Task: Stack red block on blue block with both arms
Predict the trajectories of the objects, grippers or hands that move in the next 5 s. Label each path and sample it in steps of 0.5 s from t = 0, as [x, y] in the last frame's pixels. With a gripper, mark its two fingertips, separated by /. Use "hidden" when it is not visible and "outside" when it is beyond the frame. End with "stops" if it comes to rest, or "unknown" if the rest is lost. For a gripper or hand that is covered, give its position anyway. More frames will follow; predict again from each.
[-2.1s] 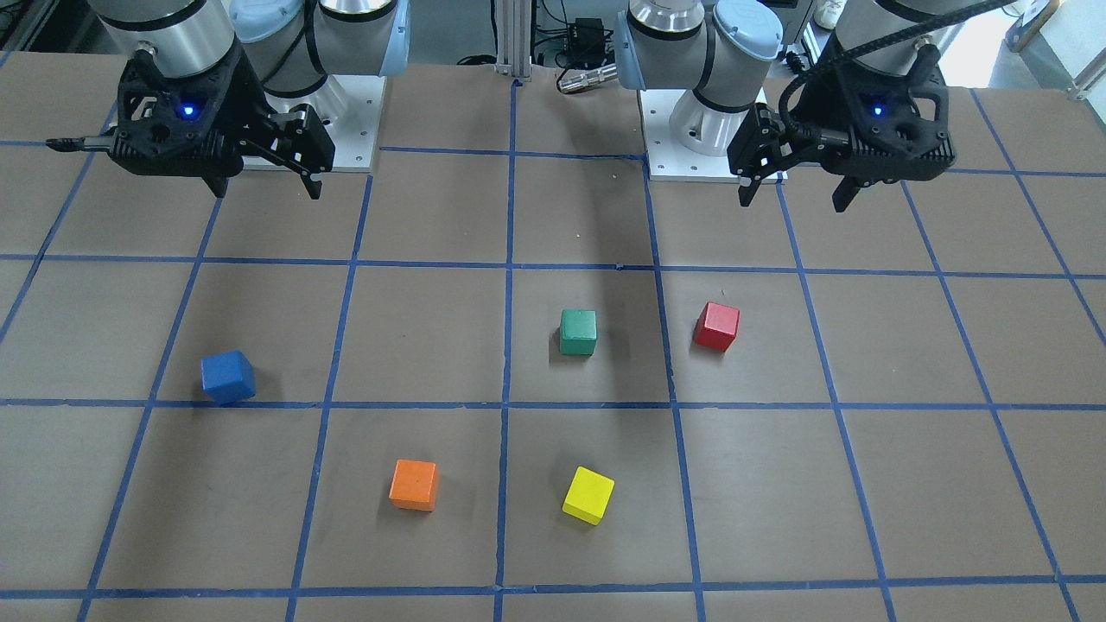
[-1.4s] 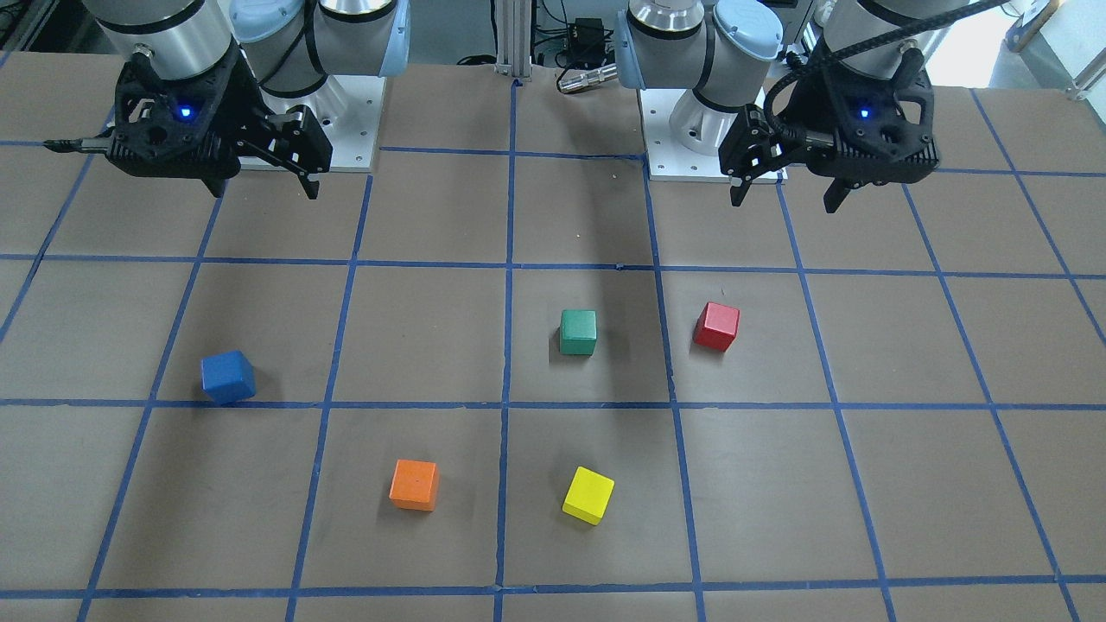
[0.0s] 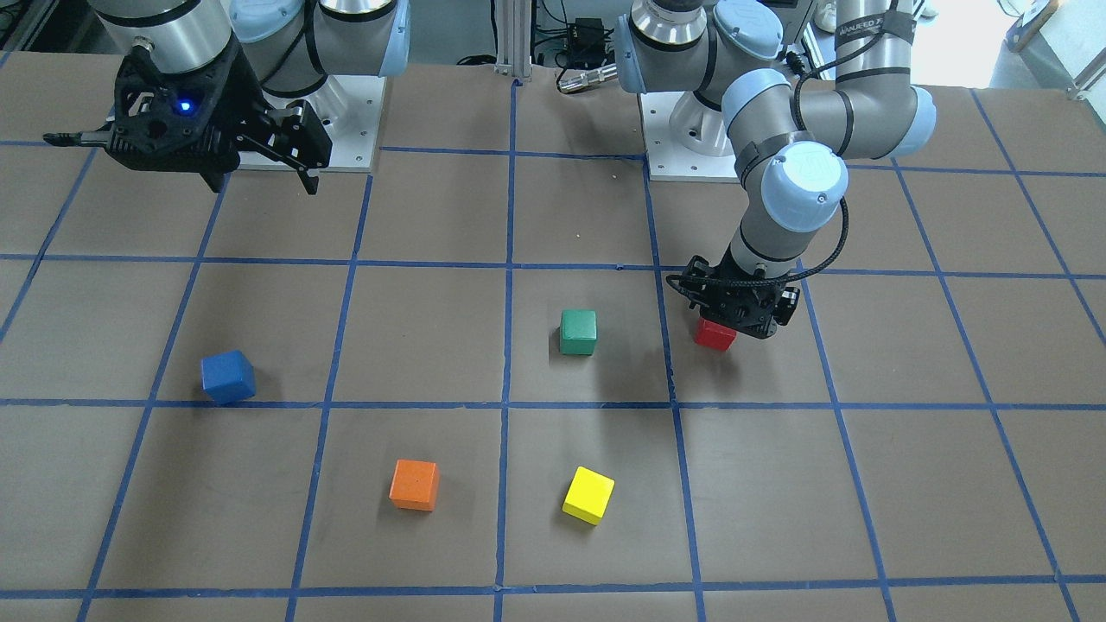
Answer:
red block: [717, 327] [717, 327] [688, 334] [640, 346] [600, 356] hidden hidden hidden hidden [510, 416] [510, 416]
robot's left gripper: [768, 301]/[711, 281] [769, 307]/[714, 292] [755, 311]/[719, 305] [713, 326]/[676, 321] [607, 347]/[569, 344] [552, 383]/[516, 380] [551, 389]/[512, 384] [598, 397]/[530, 389] [697, 365]/[608, 356] [749, 300]/[649, 291] [767, 289]/[664, 281]
robot's right gripper: [313, 189]/[227, 186] [312, 189]/[226, 187] [312, 190]/[226, 187] [312, 190]/[225, 187] [313, 191]/[226, 189] [315, 192]/[229, 190] [310, 194]/[224, 192] [307, 196]/[221, 193] [321, 220]/[239, 217] [386, 303]/[309, 297] [457, 359]/[385, 354]

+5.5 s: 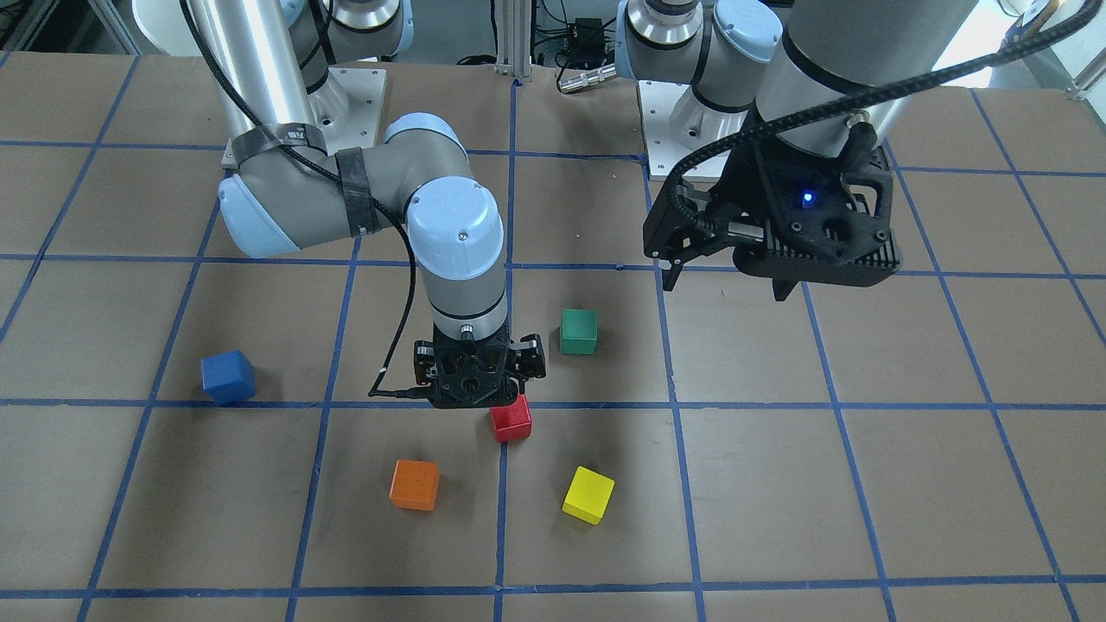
red block: [510, 416] [510, 416] [510, 416] [510, 416] [465, 403] [359, 372] [270, 348] [239, 349] [209, 351] stops
robot's left gripper: [771, 291]/[670, 284] [797, 277]/[696, 272] [782, 286]/[690, 281] [778, 281]/[688, 273] [778, 273]/[688, 265] [777, 269]/[688, 262] [781, 270]/[691, 263] [782, 278]/[691, 271] [770, 278]/[680, 269] [763, 277]/[674, 267] [771, 272]/[681, 263]
robot's right gripper: [516, 386]/[448, 389] [525, 395]/[461, 403] [535, 397]/[473, 411] [533, 400]/[480, 414] [511, 394]/[474, 402] [393, 367]/[350, 371] [283, 334]/[241, 341] [229, 331]/[188, 342] [228, 337]/[187, 349] stops

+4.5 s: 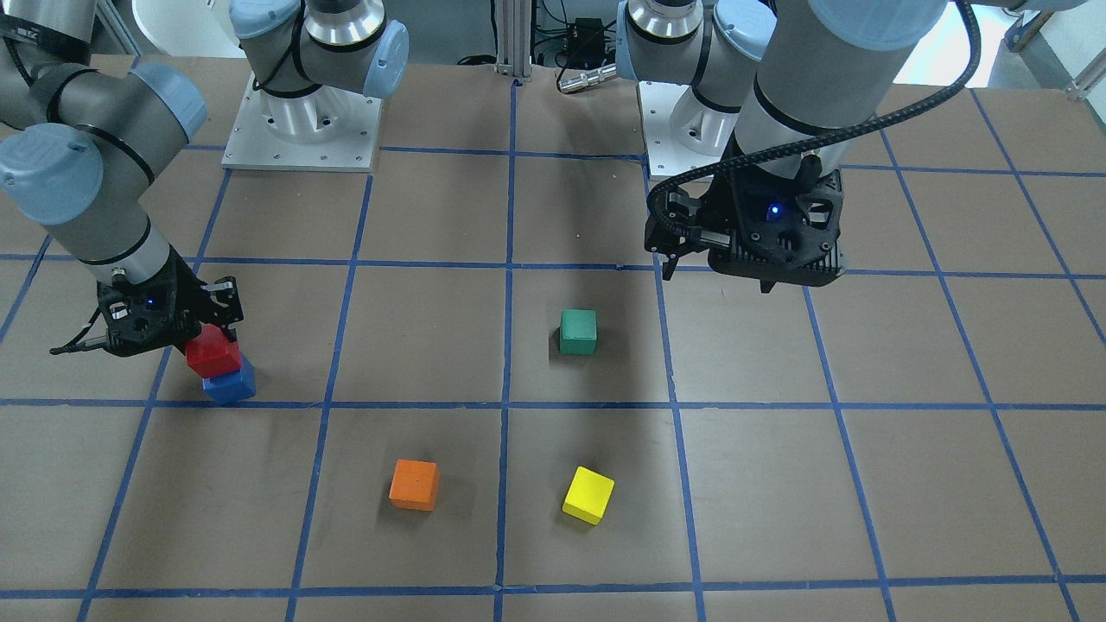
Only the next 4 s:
robot's right gripper: [230, 338]/[190, 350] [229, 346]/[189, 358] [231, 345]/[179, 359] [229, 327]/[156, 344] [195, 240]/[112, 252] [225, 214]/[141, 216] [272, 217]/[189, 216] [297, 224]/[216, 216] [307, 231]/[227, 222]

